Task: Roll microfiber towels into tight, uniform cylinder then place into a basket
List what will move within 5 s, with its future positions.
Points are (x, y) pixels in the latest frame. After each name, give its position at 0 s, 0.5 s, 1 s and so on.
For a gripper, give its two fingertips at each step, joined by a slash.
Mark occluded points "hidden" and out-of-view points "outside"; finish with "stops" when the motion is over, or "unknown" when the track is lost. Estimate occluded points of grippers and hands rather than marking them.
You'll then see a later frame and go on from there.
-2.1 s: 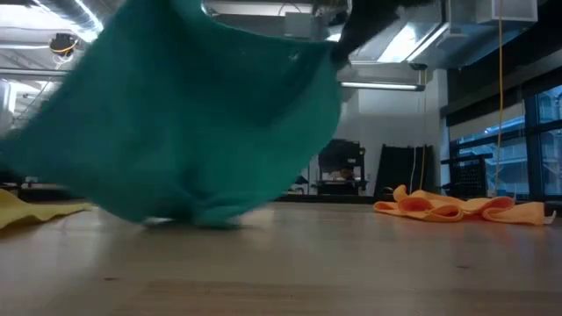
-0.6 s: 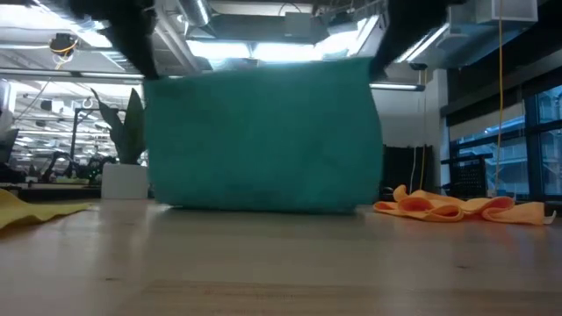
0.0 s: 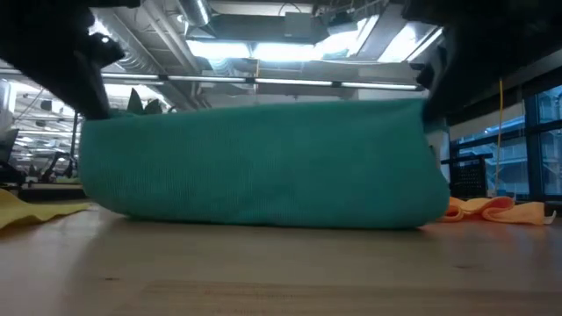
teal microfiber towel: (265, 167) (275, 180) (273, 194) (277, 201) (278, 203) (277, 206) (277, 212) (277, 212) (277, 212) (275, 212) (269, 214)
robot's left gripper: (104, 124)/(104, 124) (126, 149)/(126, 149) (165, 149)/(165, 149) (174, 179)/(174, 179) (184, 172)/(184, 172) (186, 171)/(187, 172) (191, 170)/(194, 174) (180, 190)/(181, 194) (178, 193)/(177, 197) (177, 216)/(175, 221) (177, 223)/(175, 225)
robot's right gripper: (424, 122)/(424, 122) (431, 148)/(430, 148) (388, 172)/(388, 172) (379, 182)/(379, 182) (373, 180)/(373, 180) (375, 188)/(376, 186) (367, 186)/(372, 180) (363, 170)/(364, 174) (374, 202)/(379, 203) (370, 203)/(374, 208) (363, 224)/(370, 224)

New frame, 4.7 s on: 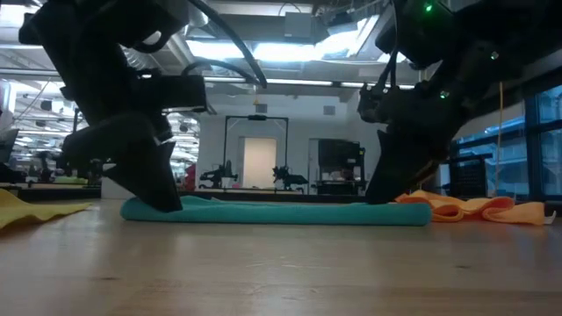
teal microfiber towel: (275, 212) (265, 215) (259, 216) (256, 216) (243, 217) (243, 215) (244, 215) (242, 215) (221, 214) (224, 215) (227, 215)
robot's left gripper: (172, 219)/(170, 223) (176, 225)/(172, 225) (195, 180)/(189, 181) (170, 186)/(168, 189) (139, 214)/(136, 217) (147, 203)/(140, 203) (175, 183)/(171, 186) (172, 217)/(168, 221) (160, 222)/(155, 225) (174, 205)/(166, 208) (155, 193)/(145, 197)
robot's right gripper: (367, 204)/(372, 207) (355, 223)/(364, 222) (322, 192)/(330, 192) (328, 182)/(328, 190) (339, 214)/(342, 217) (328, 214)/(336, 213) (305, 176)/(310, 181) (291, 198)/(292, 202) (294, 222)/(297, 223) (293, 194)/(297, 195) (308, 160)/(299, 158)

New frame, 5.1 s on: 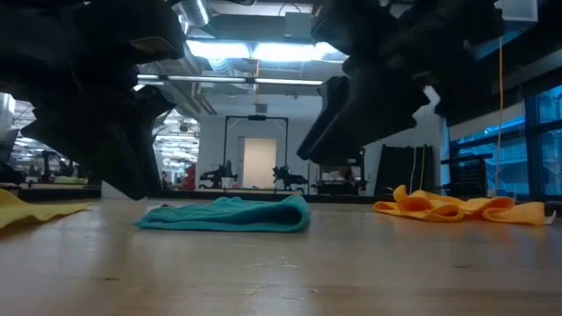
robot's left gripper: (156, 193)/(145, 197) (156, 192)/(146, 196) (157, 192)/(146, 195) (148, 192)/(137, 196) (154, 186)/(143, 190) (153, 189)/(143, 193) (171, 182)/(164, 188) (151, 205)/(141, 213) (153, 211)/(143, 218) (150, 215)/(138, 221) (157, 216)/(144, 225)
robot's right gripper: (312, 159)/(301, 156) (306, 212)/(288, 192) (300, 236)/(284, 213) (291, 229)/(287, 221) (289, 228)/(289, 227) stops

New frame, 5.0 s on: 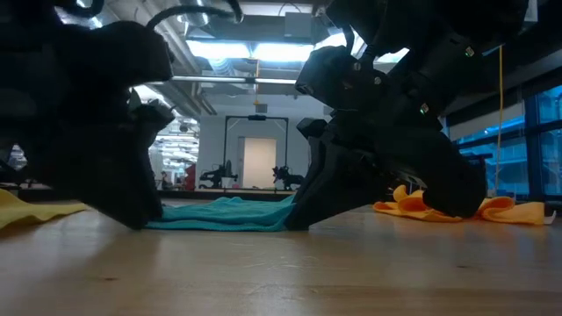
teal microfiber towel: (221, 215) (223, 215) (225, 214) (223, 215) (222, 215) (224, 213) (230, 207) (237, 197) (248, 191) (257, 196) (262, 201)
robot's left gripper: (157, 216)/(144, 225) (165, 191)/(154, 198) (162, 219)/(151, 229) (163, 205)/(151, 213) (159, 220)/(147, 228) (150, 226)/(150, 226) (154, 188)/(154, 188) (167, 177)/(167, 177) (191, 165)/(191, 165) (203, 178)/(203, 178) (207, 185)/(207, 185)
robot's right gripper: (288, 228)/(288, 227) (288, 228)/(288, 227) (288, 228)/(288, 227) (289, 229)/(288, 228) (289, 229)/(288, 228) (287, 227)/(286, 226) (288, 205)/(288, 205) (288, 178)/(288, 178) (301, 175)/(301, 174) (306, 178)/(307, 178) (308, 194)/(308, 194)

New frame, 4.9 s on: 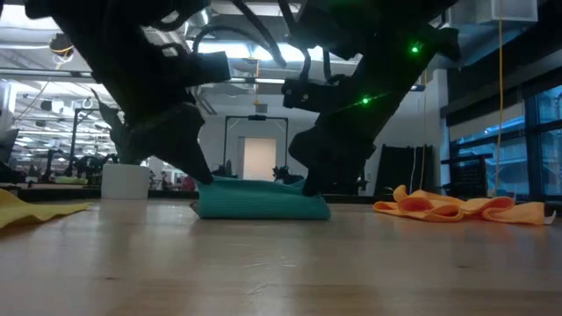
teal microfiber towel: (262, 200) (262, 205) (256, 210) (232, 217) (226, 219) (225, 219) (223, 218) (222, 218) (226, 216) stops
robot's left gripper: (208, 180)/(208, 180) (203, 193)/(203, 193) (188, 210)/(188, 210) (144, 225)/(144, 225) (149, 223)/(149, 223) stops
robot's right gripper: (308, 194)/(308, 193) (312, 208)/(312, 207) (313, 223)/(313, 222) (315, 236)/(315, 236) (307, 236)/(307, 234) (305, 236)/(307, 232) (301, 236)/(304, 233) (299, 237)/(302, 234) (304, 191)/(307, 187) (255, 151)/(261, 151) (278, 232)/(283, 227)

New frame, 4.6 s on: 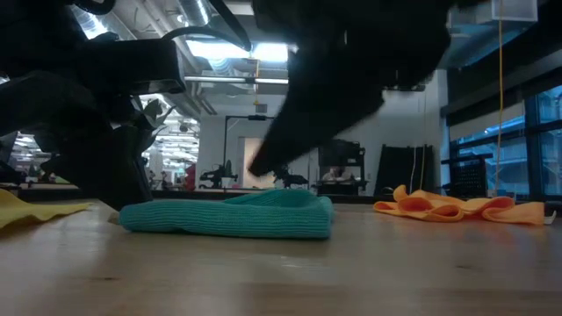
robot's left gripper: (149, 224)/(149, 224) (151, 223)/(151, 223) (166, 215)/(164, 218) (158, 180)/(152, 183) (138, 182)/(122, 188) (156, 209)/(142, 219) (157, 229)/(148, 238) (151, 236)/(150, 236) stops
robot's right gripper: (253, 172)/(259, 171) (278, 233)/(283, 228) (278, 235)/(282, 231) (279, 237)/(283, 232) (279, 238)/(283, 233) (279, 238)/(282, 233) (277, 236)/(281, 232) (276, 232)/(280, 228) (276, 231)/(280, 227) (269, 224)/(273, 222) (263, 189)/(266, 189)

